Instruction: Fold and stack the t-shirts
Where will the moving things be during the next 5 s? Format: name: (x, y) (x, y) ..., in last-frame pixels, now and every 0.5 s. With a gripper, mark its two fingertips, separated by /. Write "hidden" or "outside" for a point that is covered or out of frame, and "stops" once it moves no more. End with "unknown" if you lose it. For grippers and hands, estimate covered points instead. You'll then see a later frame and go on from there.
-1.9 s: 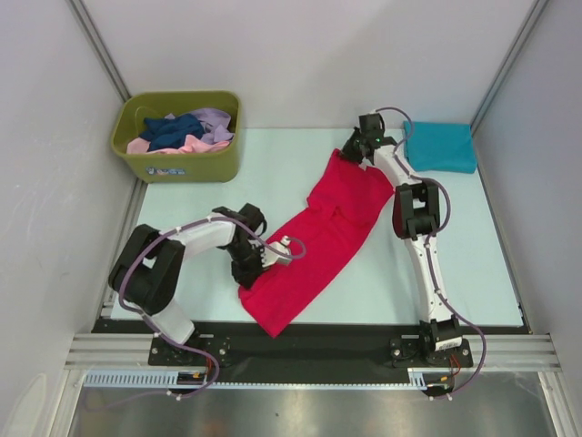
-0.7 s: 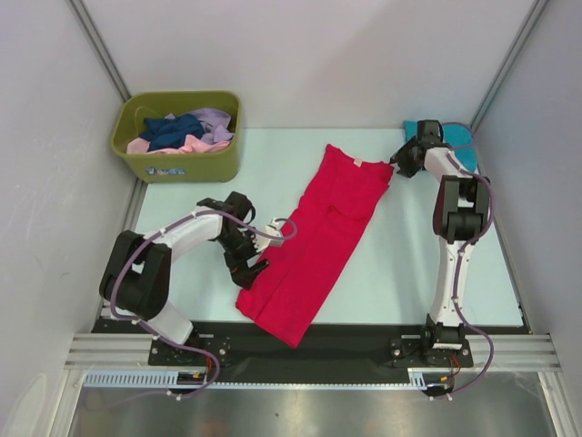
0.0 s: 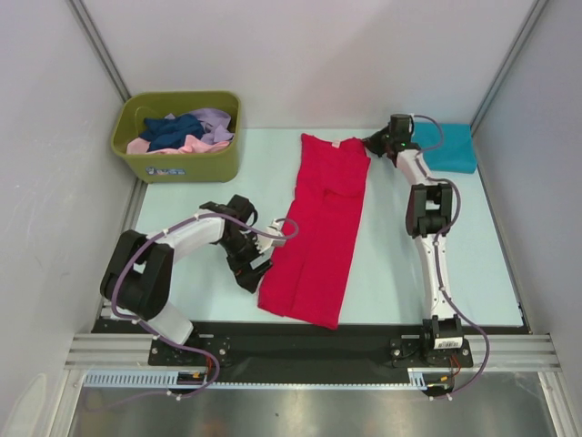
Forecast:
red t-shirt: (319, 230) (318, 230) (319, 230) (319, 230) (321, 232) (326, 234) (327, 235) (327, 229) (327, 209) (327, 199) (327, 199)
robot's left gripper: (246, 270)/(254, 291) (260, 272)/(265, 297) (248, 253)/(258, 283) (245, 251)/(257, 280) (245, 252)/(256, 281) (284, 292)/(272, 318) (289, 312)/(276, 325) (290, 310)/(290, 310) (295, 219)/(295, 219) (302, 203)/(302, 203) (290, 173)/(298, 190)
robot's right gripper: (363, 142)/(363, 142) (375, 113)/(390, 132) (373, 190)/(395, 205) (340, 309)/(355, 313) (345, 311)/(345, 311) (367, 314)/(367, 314) (367, 314)/(367, 314) (365, 300)/(365, 300) (368, 226)/(368, 226) (365, 212)/(365, 212) (372, 196)/(384, 202)

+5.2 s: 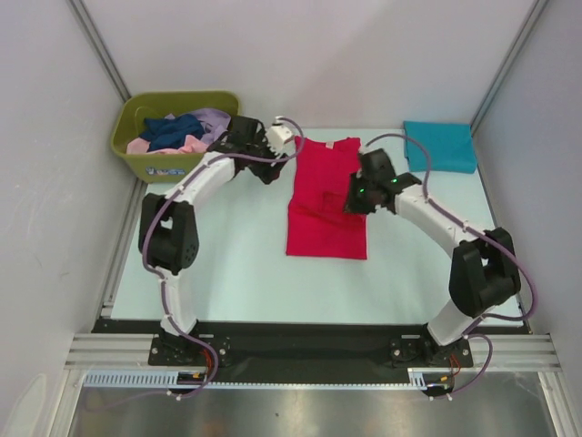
red t-shirt: (327, 199) (327, 199) (327, 199) (328, 199) (328, 199) (326, 213) (316, 236) (316, 223) (318, 218) stops
robot's left gripper: (266, 162)/(280, 177) (258, 185)/(273, 200) (278, 206)/(287, 221) (288, 243)/(288, 264) (289, 251)/(289, 251) (281, 258)/(281, 258) (264, 267)/(264, 267) (277, 191)/(277, 191) (271, 180)/(281, 189) (271, 190)/(282, 198) (278, 199)/(289, 206)
robot's right gripper: (344, 211)/(347, 211) (324, 223)/(325, 223) (339, 184)/(341, 184) (358, 247)/(373, 251) (362, 255)/(362, 255) (362, 267)/(362, 267) (362, 270)/(362, 270) (358, 199)/(358, 199) (356, 184)/(370, 190) (356, 199)/(372, 204) (348, 210)/(359, 215)

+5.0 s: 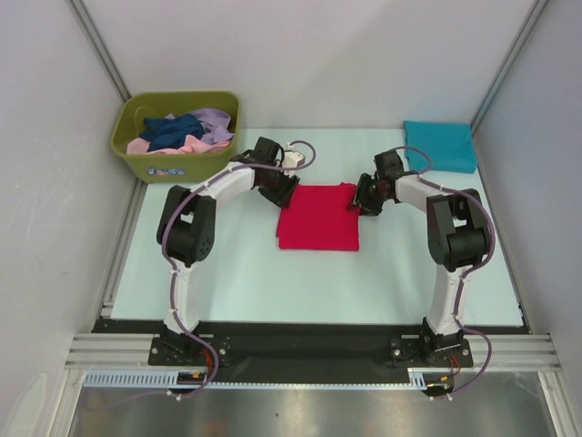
red t-shirt: (318, 218) (326, 208) (377, 164) (395, 150) (418, 144) (432, 139) (441, 134) (449, 138) (452, 142) stops
robot's left gripper: (278, 199)/(289, 206) (265, 189)/(282, 202) (250, 172)/(271, 189) (245, 177)/(266, 194) (242, 178)/(263, 195) (241, 179)/(262, 197) (240, 179)/(261, 196) (238, 181)/(258, 199) (239, 186)/(258, 204) (234, 183)/(254, 202) (211, 215)/(234, 237)
robot's right gripper: (348, 210)/(357, 214) (354, 191)/(354, 191) (396, 142)/(396, 142) (422, 120)/(422, 120) (446, 119)/(446, 119) (457, 115)/(457, 115) (465, 105)/(465, 105) (480, 114)/(480, 114) (474, 115)/(503, 116) (440, 111)/(471, 115) (426, 175)/(456, 189)

